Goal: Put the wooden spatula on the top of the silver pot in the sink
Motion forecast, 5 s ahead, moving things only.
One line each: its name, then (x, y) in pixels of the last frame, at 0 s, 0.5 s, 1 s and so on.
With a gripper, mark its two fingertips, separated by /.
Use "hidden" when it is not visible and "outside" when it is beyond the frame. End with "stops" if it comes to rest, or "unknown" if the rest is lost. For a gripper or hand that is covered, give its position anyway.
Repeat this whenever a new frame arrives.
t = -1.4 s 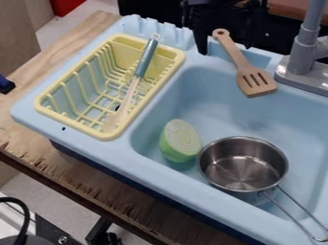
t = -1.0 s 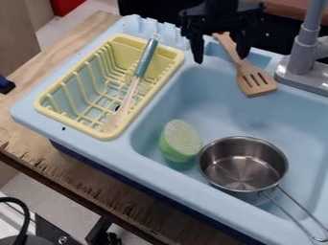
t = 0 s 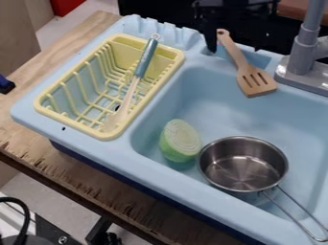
wooden slotted spatula: (245, 66) (245, 66) (245, 66) (245, 66) (245, 66) (244, 66) (229, 63) (226, 58) (219, 55) (218, 60) (248, 87)
black robot gripper: (213, 52)/(257, 50) (210, 54)/(253, 54) (212, 54)/(255, 56) (214, 55)/(256, 58) (213, 57)/(253, 62) (214, 57)/(248, 63) (215, 57)/(238, 62) (217, 56)/(237, 58) (209, 55)/(230, 55) (205, 60)/(225, 57) (224, 87)/(242, 77)

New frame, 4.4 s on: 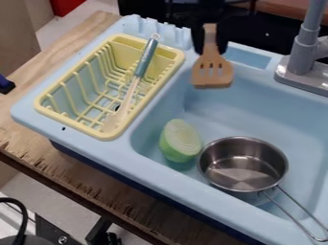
wooden slotted spatula: (212, 54) (242, 81) (267, 91) (271, 98) (263, 104) (257, 112) (254, 127) (253, 134) stops
black robot gripper: (201, 54)/(221, 53) (220, 82)/(239, 73) (243, 98)/(254, 86) (249, 108)/(256, 95) (243, 115)/(249, 101) (237, 121)/(245, 106) (234, 128)/(250, 107) (235, 125)/(259, 102) (233, 115)/(269, 99) (226, 106)/(275, 103) (227, 107)/(281, 111)

